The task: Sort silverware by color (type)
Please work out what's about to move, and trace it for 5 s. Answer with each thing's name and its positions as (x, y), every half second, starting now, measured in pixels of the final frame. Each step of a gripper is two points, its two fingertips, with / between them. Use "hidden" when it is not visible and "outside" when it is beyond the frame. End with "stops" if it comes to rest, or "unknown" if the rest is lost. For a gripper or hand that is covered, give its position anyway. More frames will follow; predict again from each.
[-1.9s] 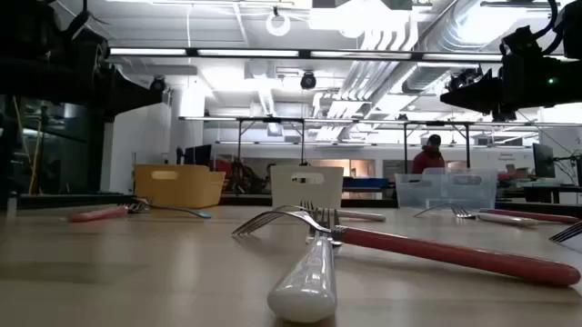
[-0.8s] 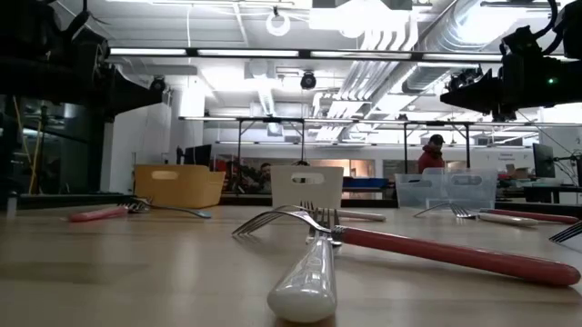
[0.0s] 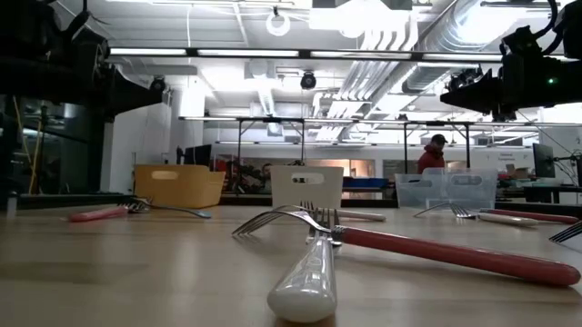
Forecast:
white-handled fork: (333, 214) (333, 214) (333, 214) (333, 214) (333, 214) (333, 214) (333, 214) (333, 214) (323, 181) (298, 141) (284, 115)
robot's left gripper: (161, 99)/(161, 99) (161, 99)/(161, 99) (161, 99)/(161, 99) (161, 96)/(161, 96) (161, 99)/(161, 99) (161, 99)/(161, 99) (161, 98)/(161, 98) (161, 97)/(161, 97) (162, 89)/(162, 89) (161, 77)/(161, 77) (169, 67)/(169, 65)
robot's right gripper: (441, 101)/(441, 101) (441, 100)/(441, 100) (445, 57)/(445, 58) (420, 112)/(420, 112) (379, 151)/(380, 151) (333, 171)/(338, 175) (323, 215)/(328, 214) (326, 220)/(327, 220) (322, 177)/(323, 178) (280, 146)/(282, 147) (270, 76)/(270, 79)

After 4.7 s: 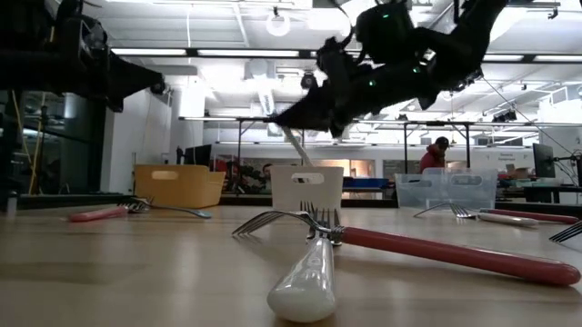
white-handled fork: (286, 130) (282, 106) (279, 81) (276, 57) (276, 57) (256, 63) (223, 86) (207, 134) (202, 175) hidden hidden
robot's left gripper: (162, 79)/(162, 79) (177, 62)/(175, 57) (220, 37)/(216, 26) (274, 32)/(273, 19) (289, 22)/(288, 15) (281, 16)/(281, 15) (219, 92)/(219, 91) (201, 162)/(202, 162) (195, 187)/(195, 187) (192, 194)/(194, 194) (191, 179)/(195, 179)
robot's right gripper: (273, 113)/(274, 115) (270, 60)/(270, 63) (270, 51)/(270, 54) (270, 45)/(269, 48) (269, 44)/(269, 47) (268, 58)/(270, 66) (272, 101)/(273, 104) (274, 110)/(274, 110) stops

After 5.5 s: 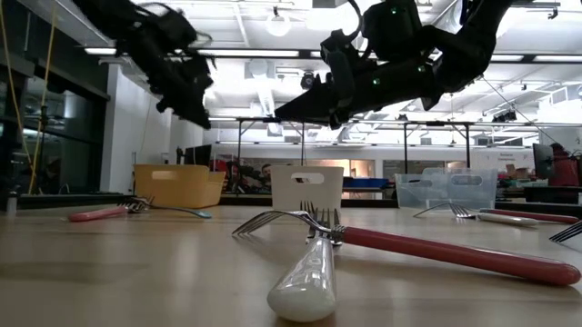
all-metal silver fork: (169, 208) (169, 208) (169, 208) (172, 208) (175, 208) (172, 198) (181, 176) (270, 161) (359, 147) (433, 140) (445, 160)
robot's left gripper: (210, 124)/(210, 123) (209, 87)/(210, 87) (195, 81)/(195, 81) (188, 79)/(188, 79) (187, 83)/(187, 83) stops
robot's right gripper: (275, 115)/(275, 115) (276, 119)/(276, 119) (249, 116)/(251, 117) (177, 160)/(190, 165) (162, 205)/(179, 205) (169, 210)/(171, 210) (184, 173)/(186, 173) (248, 153)/(249, 153) (355, 106)/(355, 106) (434, 149)/(434, 149) (445, 164)/(446, 164)

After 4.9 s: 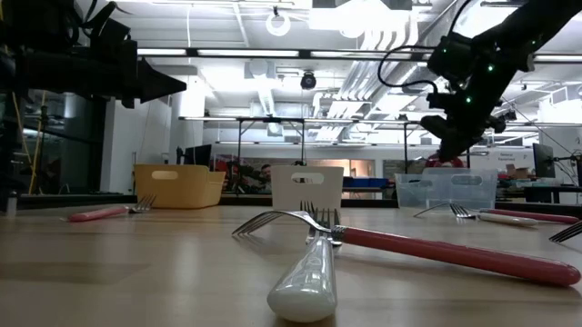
all-metal silver fork: (445, 158) (446, 168) (448, 177) (450, 186) (453, 194) (456, 195) (456, 196) (452, 197) stops
robot's right gripper: (443, 163)/(444, 163) (444, 174)/(444, 174) (444, 191)/(445, 191) (440, 187)/(446, 185) (444, 162)/(444, 162) (464, 192)/(464, 192) (448, 186)/(454, 185) (450, 200)/(452, 199) (439, 180)/(440, 180) (444, 198)/(446, 198) (435, 177)/(443, 176)

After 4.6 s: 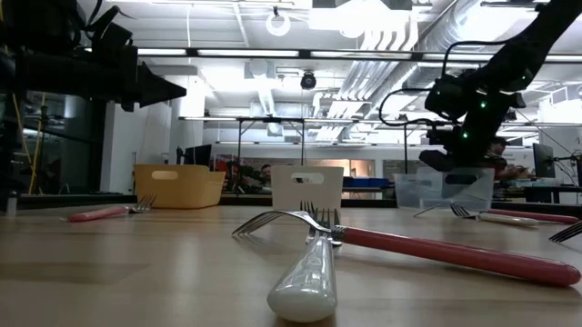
red-handled fork: (503, 213) (503, 213) (503, 213) (503, 213) (503, 213) (503, 213) (503, 213) (503, 213) (495, 198) (403, 131) (336, 123)
robot's right gripper: (444, 198)/(448, 198) (429, 165)/(435, 165) (424, 137)/(424, 137) (472, 171)/(473, 169) (489, 191)/(487, 190) (498, 207)/(495, 204) (509, 222)/(505, 218) (507, 220)/(506, 219) (496, 200)/(496, 200) (393, 130)/(395, 133) (328, 121)/(331, 124)

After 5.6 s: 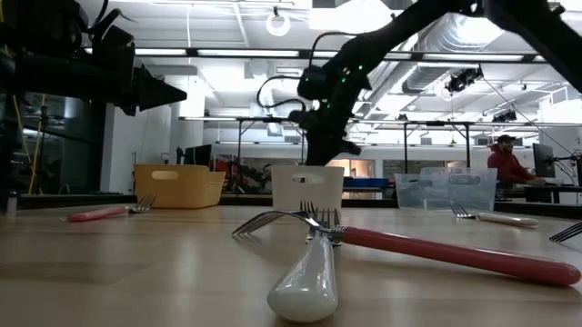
robot's left gripper: (187, 95)/(187, 95) (187, 95)/(187, 95) (187, 95)/(187, 95) (187, 95)/(187, 95) (187, 96)/(187, 96) (187, 94)/(187, 94) (185, 87)/(185, 87) (188, 73)/(188, 73) stops
robot's right gripper: (308, 171)/(311, 173) (312, 176)/(315, 178) (315, 181)/(319, 183) (311, 168)/(318, 172) (290, 155)/(290, 155) (309, 117)/(309, 117) (338, 87)/(338, 87) (351, 100)/(351, 101) (409, 84)/(407, 91) (567, 81)/(550, 102) outside

